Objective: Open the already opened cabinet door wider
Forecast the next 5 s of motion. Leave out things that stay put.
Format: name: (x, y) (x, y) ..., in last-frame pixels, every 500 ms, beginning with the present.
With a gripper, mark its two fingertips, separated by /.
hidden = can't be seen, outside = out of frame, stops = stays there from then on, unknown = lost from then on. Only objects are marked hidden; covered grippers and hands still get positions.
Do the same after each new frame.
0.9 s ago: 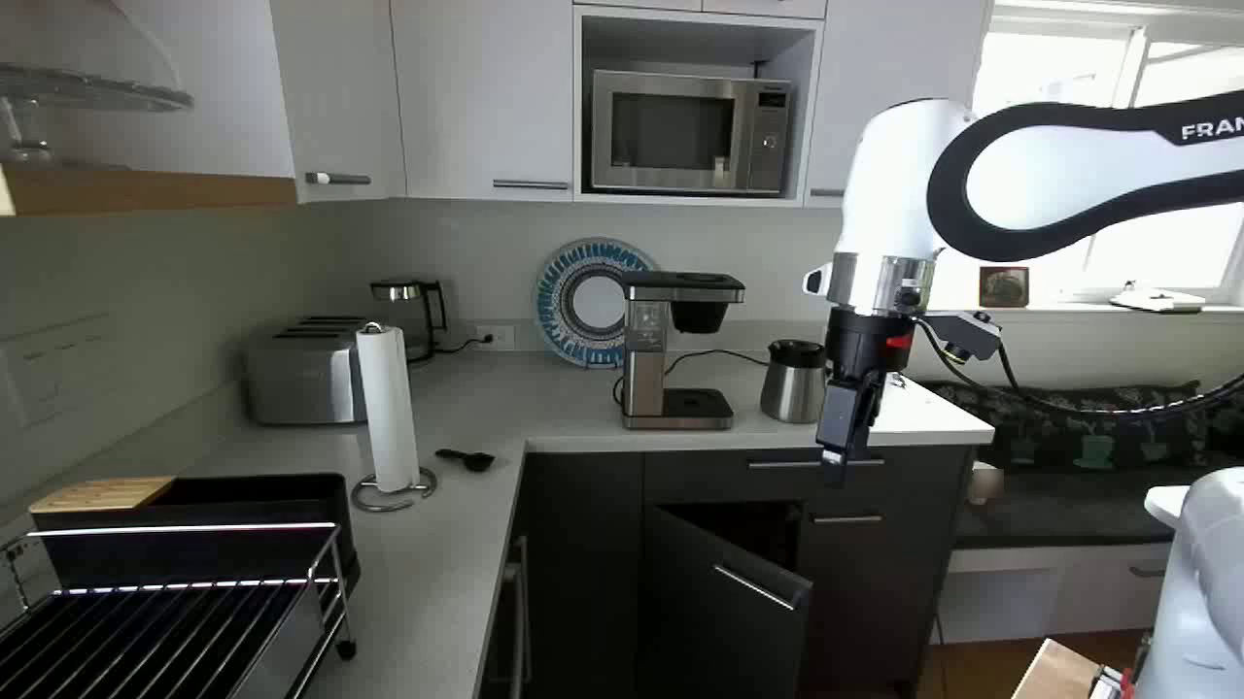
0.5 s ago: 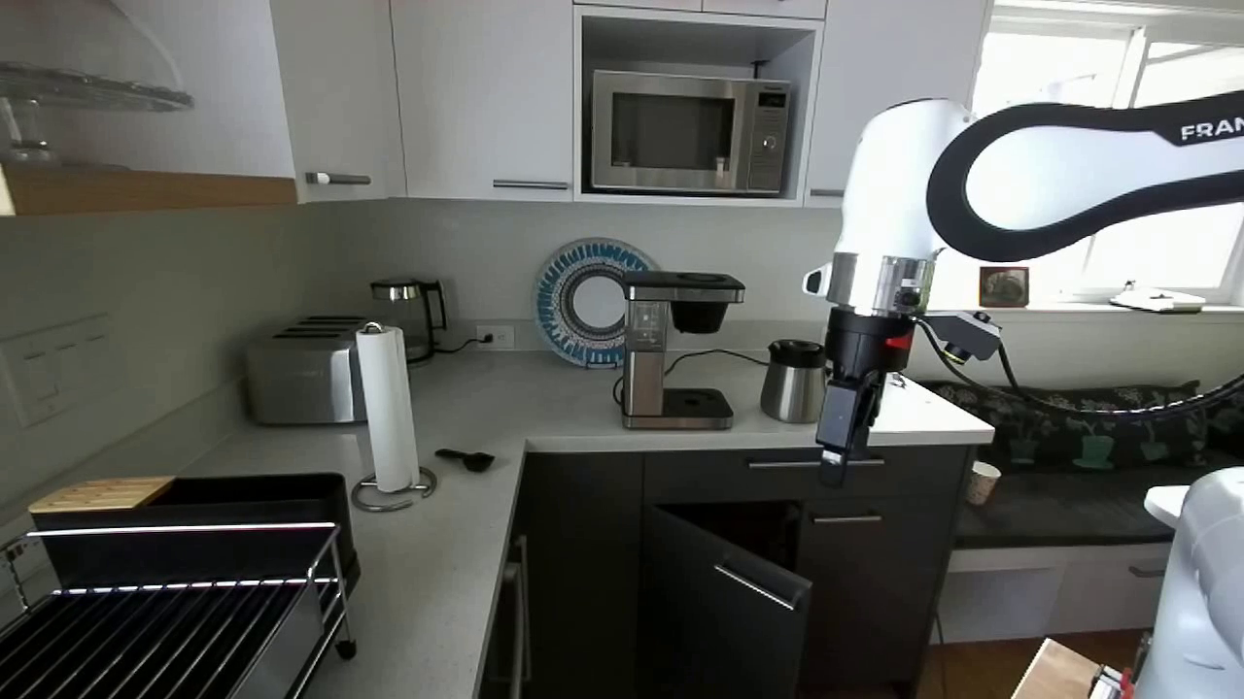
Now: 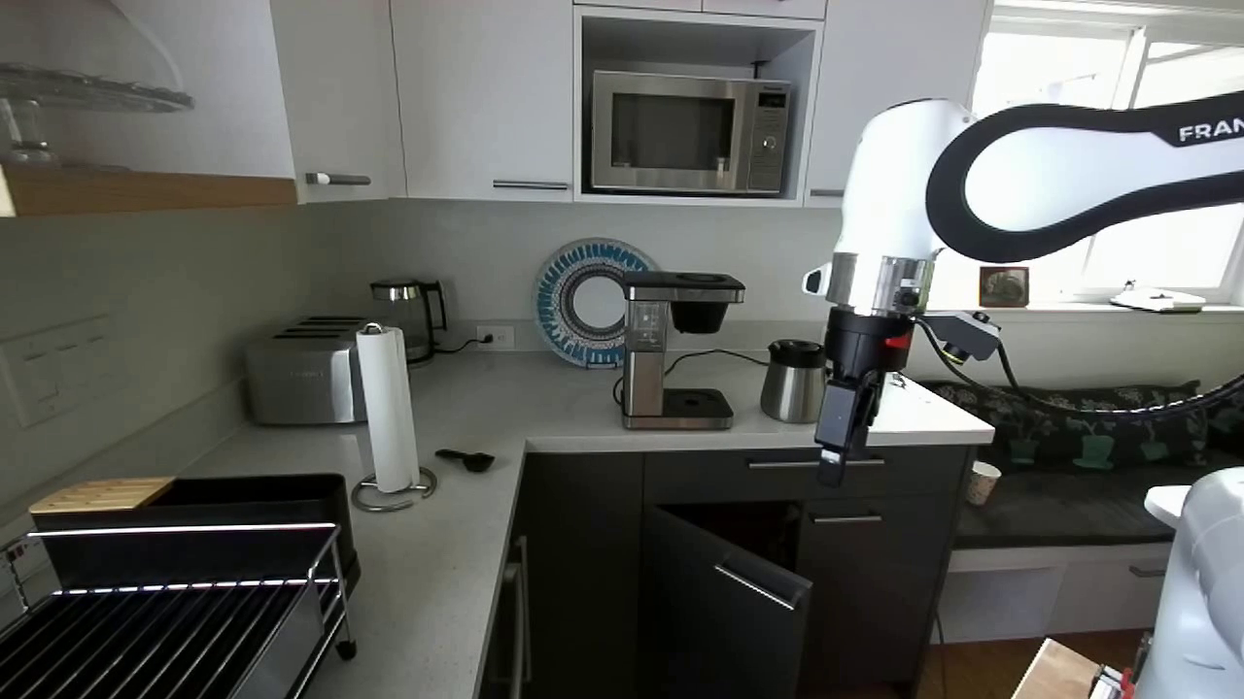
gripper: (850, 456)/(829, 482) (820, 441)/(791, 451) (814, 457)/(773, 454) (813, 488)/(767, 474) (817, 497)/(771, 478) (818, 499)/(772, 479) (832, 518)/(788, 496) (814, 532)/(774, 510) (801, 557)/(763, 535) (792, 585)/(754, 562) (779, 591)/(741, 567)

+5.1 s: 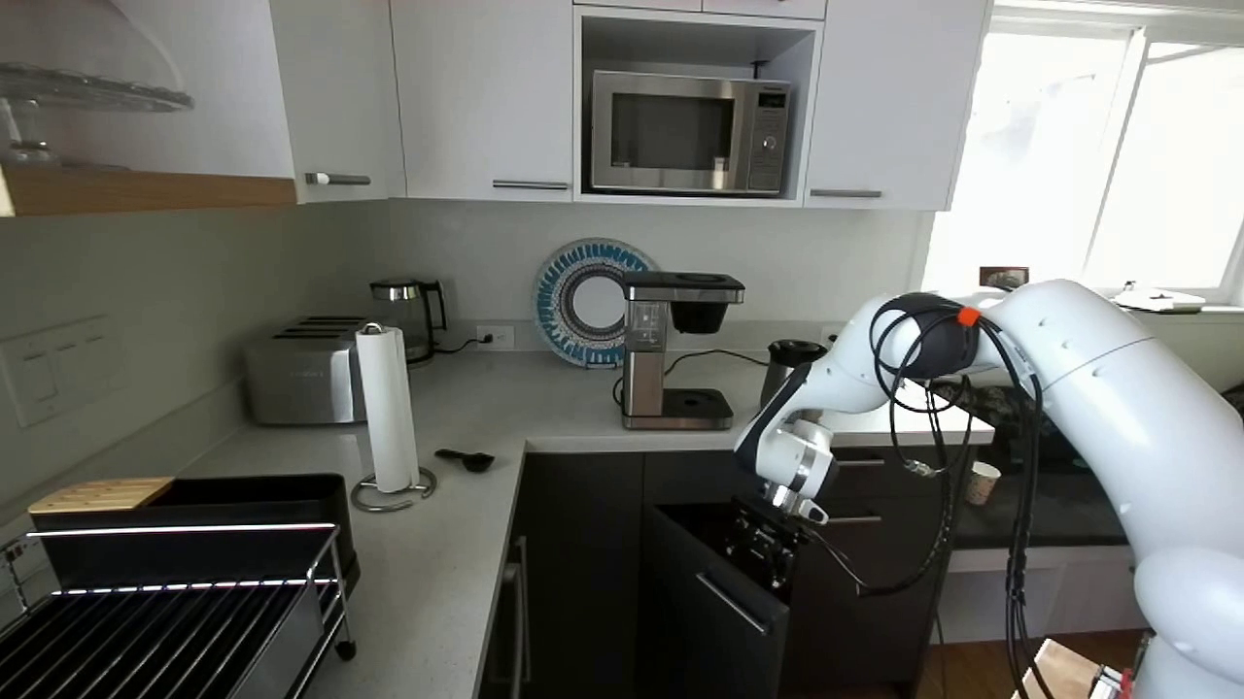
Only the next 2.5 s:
dark gray cabinet door with silver handle: (711, 625) (675, 633) (670, 633) stops
gripper: (768, 594)/(732, 569) (715, 608)/(687, 577) (731, 589)/(704, 559) (790, 551)/(754, 526) (848, 525)/(802, 513) (887, 503)/(839, 508)

